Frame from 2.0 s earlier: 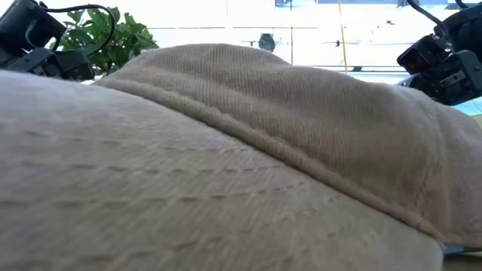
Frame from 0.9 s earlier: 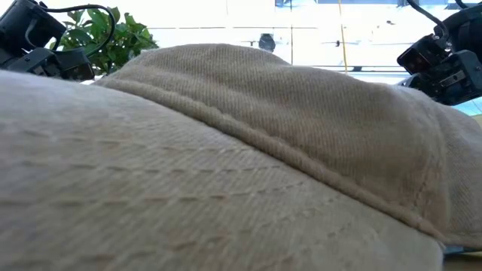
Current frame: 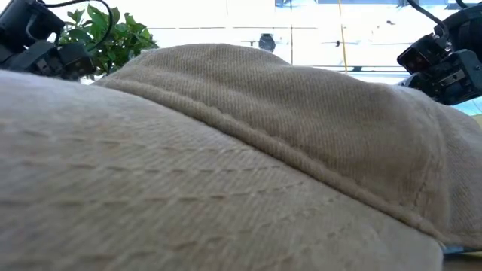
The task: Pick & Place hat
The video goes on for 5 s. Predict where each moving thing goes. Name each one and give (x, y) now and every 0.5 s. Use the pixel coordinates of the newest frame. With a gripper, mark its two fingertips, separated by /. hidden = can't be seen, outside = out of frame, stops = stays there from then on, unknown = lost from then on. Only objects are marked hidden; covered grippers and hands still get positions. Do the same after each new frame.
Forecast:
left gripper: (96, 98)/(92, 101) (113, 76)/(110, 80) (130, 55)/(129, 58) (134, 46)/(134, 52) stops
right gripper: (396, 117)/(400, 121) (379, 83)/(381, 87) (361, 49)/(362, 53) (358, 43)/(358, 47) (358, 43)/(358, 47) (360, 36)/(360, 40) outside outside outside (352, 20)/(354, 25) outside

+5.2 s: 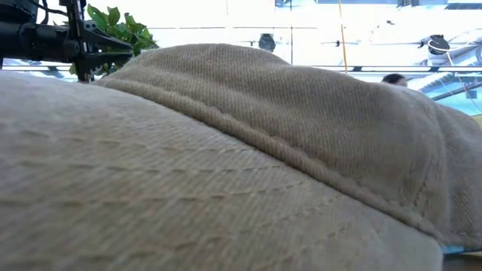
left gripper: (133, 47)/(133, 55) (133, 47)/(133, 55) (133, 47)/(133, 55) (133, 47)/(133, 54) (133, 46)/(132, 53) (133, 45)/(132, 53) (130, 39)/(130, 47) (129, 34)/(130, 42) stops
right gripper: outside outside (400, 59)/(404, 58) (420, 96)/(426, 96) (436, 127)/(444, 128) (434, 136)/(446, 138) (426, 145)/(439, 148) (424, 154)/(432, 157) (395, 135)/(401, 137) (375, 110)/(380, 111) (372, 93)/(377, 94)

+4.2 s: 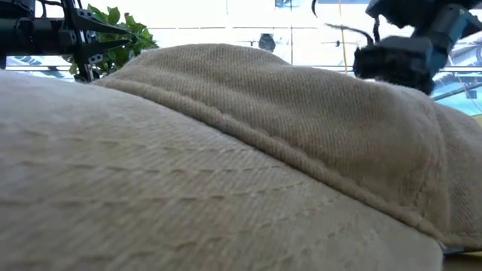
black cap: hidden hidden hidden (403, 82) (401, 96) (392, 106) (386, 113) hidden hidden hidden hidden
left gripper: (130, 32)/(131, 41) (130, 33)/(131, 41) (130, 33)/(131, 41) (130, 33)/(130, 41) (130, 28)/(131, 35) (127, 25)/(129, 33) (126, 23)/(127, 31) stops
right gripper: (377, 120)/(382, 122) (374, 103)/(379, 104) (371, 86)/(376, 87) (373, 83)/(378, 82) (379, 99)/(383, 98) (369, 110)/(373, 110) (364, 120)/(368, 119) (366, 127)/(371, 126) (368, 134)/(373, 133) (371, 138)/(375, 137) (375, 144)/(379, 143)

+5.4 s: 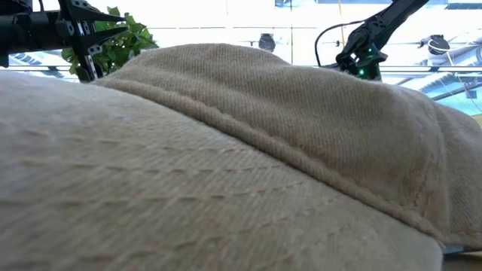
right gripper: (377, 146)/(381, 145) (375, 146)/(380, 145) (379, 145)/(384, 145) (384, 145)/(388, 144) (387, 145)/(392, 144) (388, 145)/(393, 144) (389, 145)/(393, 144) (360, 128)/(365, 128) (317, 109)/(321, 110) (279, 104)/(284, 105) (242, 99)/(247, 100)

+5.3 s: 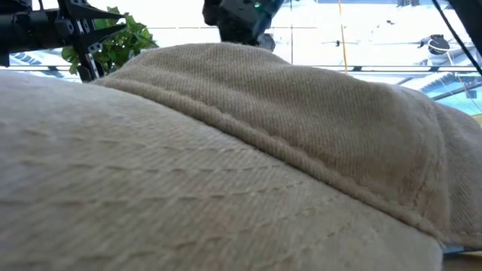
black cap: hidden hidden hidden hidden hidden hidden hidden hidden (392, 82) (399, 103) (407, 108)
right gripper: (220, 96)/(224, 97) (235, 111)/(240, 113) (267, 110)/(272, 110) (284, 120)/(288, 120) (286, 130)/(290, 130) (287, 140)/(292, 140) (283, 131)/(287, 131) (290, 88)/(294, 89) (371, 77)/(375, 77) (380, 106)/(384, 105) (387, 112)/(392, 111)

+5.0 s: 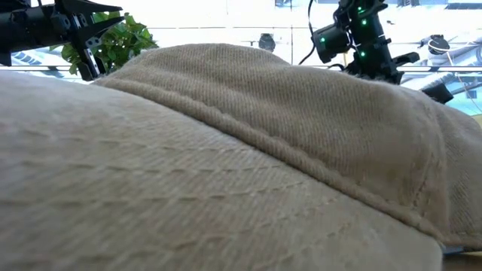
black cap: (407, 108) (406, 114) (403, 116) (428, 124) (426, 125) (423, 126) hidden hidden hidden hidden hidden
left gripper: (122, 8)/(124, 17) (122, 8)/(124, 17) (122, 8)/(124, 17) (122, 8)/(124, 17) (122, 8)/(124, 17) (122, 8)/(124, 17) (122, 7)/(124, 16) (122, 7)/(124, 16) (121, 7)/(123, 16) (122, 7)/(124, 16) (89, 64)/(79, 66)
right gripper: (387, 112)/(392, 111) (387, 117)/(392, 116) (385, 119)/(389, 117) (407, 127)/(411, 125) (403, 129)/(409, 126) (400, 131)/(407, 128) (378, 122)/(392, 120) (357, 113)/(376, 112) (335, 104)/(360, 104) (240, 88)/(260, 99) (199, 42)/(209, 54)

